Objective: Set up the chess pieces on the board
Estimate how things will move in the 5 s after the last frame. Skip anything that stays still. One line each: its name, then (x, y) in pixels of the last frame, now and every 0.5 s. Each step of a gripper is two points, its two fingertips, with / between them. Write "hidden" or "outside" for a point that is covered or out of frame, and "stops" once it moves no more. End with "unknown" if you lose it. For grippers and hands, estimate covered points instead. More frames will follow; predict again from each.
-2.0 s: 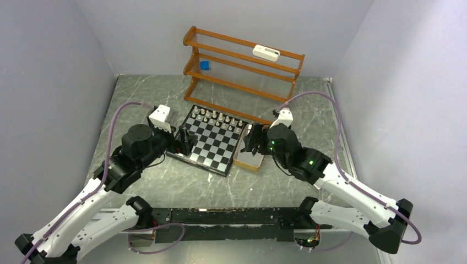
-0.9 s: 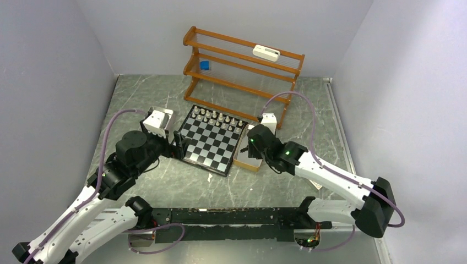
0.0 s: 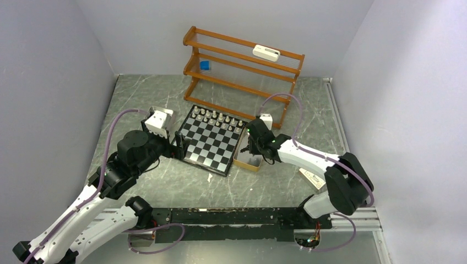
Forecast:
robot's left gripper: (169, 131)/(190, 140) (169, 131)/(190, 140) (169, 131)/(190, 140) (168, 131)/(190, 140) (163, 130)/(185, 138) (146, 129)/(170, 134) (144, 130)/(168, 134) (145, 130)/(169, 134) (146, 130)/(170, 134) stops
robot's right gripper: (253, 147)/(259, 148) (253, 148)/(257, 149) (255, 148)/(257, 148) (254, 140)/(255, 140) (232, 147)/(234, 146) (217, 159)/(218, 159) (215, 162)/(216, 162) (214, 162)/(215, 161) (213, 162)/(217, 161) (209, 162)/(220, 159) (218, 142)/(228, 140)

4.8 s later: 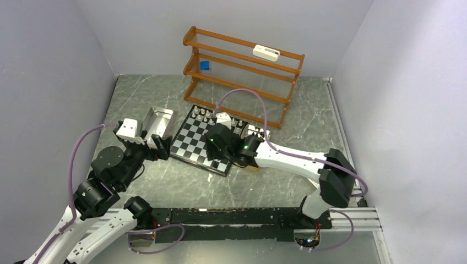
robot's left gripper: (148, 130)/(171, 135) (150, 131)/(173, 136) (150, 131)/(173, 136) (150, 131)/(173, 136) (149, 131)/(173, 136) (149, 131)/(172, 136) (149, 131)/(172, 136) (142, 128)/(166, 133) (117, 125)/(141, 129) (102, 127)/(126, 130) (98, 129)/(122, 132)
robot's right gripper: (208, 152)/(220, 149) (247, 135)/(252, 135) (249, 137)/(252, 137) (249, 139)/(252, 138) (250, 138)/(251, 138) (251, 138)/(252, 137) (245, 127)/(246, 127) (209, 134)/(210, 133) (182, 144)/(183, 143) (180, 148)/(181, 147) (180, 149)/(181, 149)

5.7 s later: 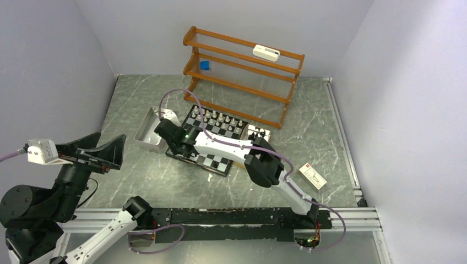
robot's left gripper: (100, 131)/(124, 133) (112, 132)/(136, 134) (147, 135)/(171, 139) (161, 134)/(183, 141) (158, 134)/(181, 140) (157, 133)/(180, 140) (157, 133)/(180, 140) (157, 133)/(180, 140) (157, 133)/(180, 140) (156, 133)/(179, 140) (141, 132)/(166, 135)
robot's right gripper: (176, 149)/(182, 146) (182, 146)/(189, 142) (217, 135)/(223, 133) (247, 130)/(251, 130) (249, 135)/(253, 134) (249, 138)/(254, 138) (249, 139)/(252, 139) (250, 139)/(252, 139) (253, 136)/(255, 136) (247, 132)/(249, 131) (215, 146)/(217, 146)

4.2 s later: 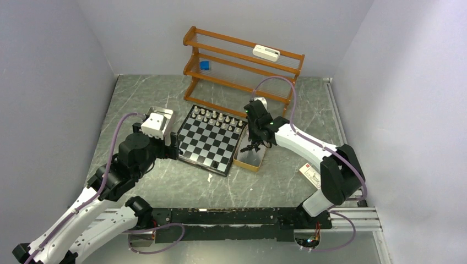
robot's left gripper: (157, 133)/(180, 140) (152, 133)/(176, 138) (134, 132)/(160, 134) (132, 133)/(158, 134) (132, 133)/(158, 133) (132, 133)/(158, 133) (132, 133)/(158, 133) (132, 133)/(158, 133) (132, 133)/(158, 133) (146, 132)/(171, 136) (163, 135)/(185, 142)
robot's right gripper: (253, 134)/(255, 134) (233, 135)/(235, 134) (208, 153)/(210, 153) (204, 159)/(206, 158) (205, 159)/(207, 158) (206, 158)/(207, 157) (207, 158)/(208, 158) (206, 159)/(209, 157) (205, 159)/(211, 156) (222, 137)/(229, 136) (252, 136)/(257, 135)

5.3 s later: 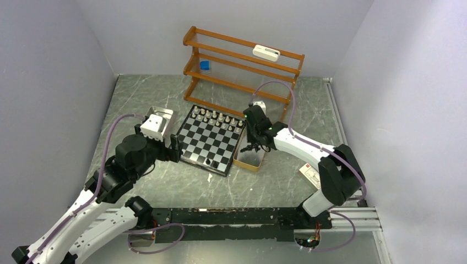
black chess piece: (244, 150) (244, 150) (244, 150) (244, 150) (244, 150) (244, 150) (245, 150) (245, 150) (239, 148) (230, 147) (220, 145)
robot's left gripper: (162, 135)/(184, 142) (161, 135)/(183, 142) (161, 135)/(183, 142) (158, 135)/(180, 141) (157, 135)/(180, 141) (157, 135)/(179, 141) (157, 135)/(179, 141) (156, 135)/(179, 141) (169, 139)/(187, 143) (200, 144)/(212, 145) (208, 141)/(218, 141)
robot's right gripper: (250, 137)/(254, 136) (246, 140)/(251, 138) (244, 141)/(247, 136) (245, 146)/(245, 141) (245, 150)/(245, 145) (245, 152)/(245, 147) (245, 149)/(245, 146) (246, 148)/(246, 145) (246, 145)/(246, 142) (241, 138)/(242, 136) (220, 147)/(221, 144)

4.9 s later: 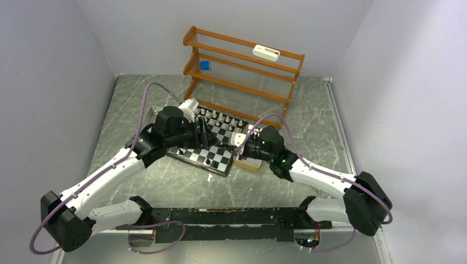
black chess piece: (222, 145) (220, 144) (220, 144) (220, 144) (220, 144) (220, 144) hidden hidden hidden hidden (194, 156)
robot's left gripper: (208, 140)/(218, 141) (210, 140)/(218, 140) (210, 141)/(218, 140) (213, 143)/(218, 142) (215, 143)/(218, 143) (215, 143)/(217, 143) (207, 141)/(209, 141) (191, 146)/(193, 147) (191, 153)/(193, 153) stops
robot's right gripper: (222, 147)/(223, 144) (217, 145)/(218, 142) (217, 145)/(217, 142) (216, 145)/(217, 142) (217, 145)/(217, 142) (216, 146)/(217, 142) (219, 155)/(223, 141) (224, 151)/(237, 132) (232, 143)/(249, 128) (235, 141)/(253, 126) (236, 141)/(254, 126)

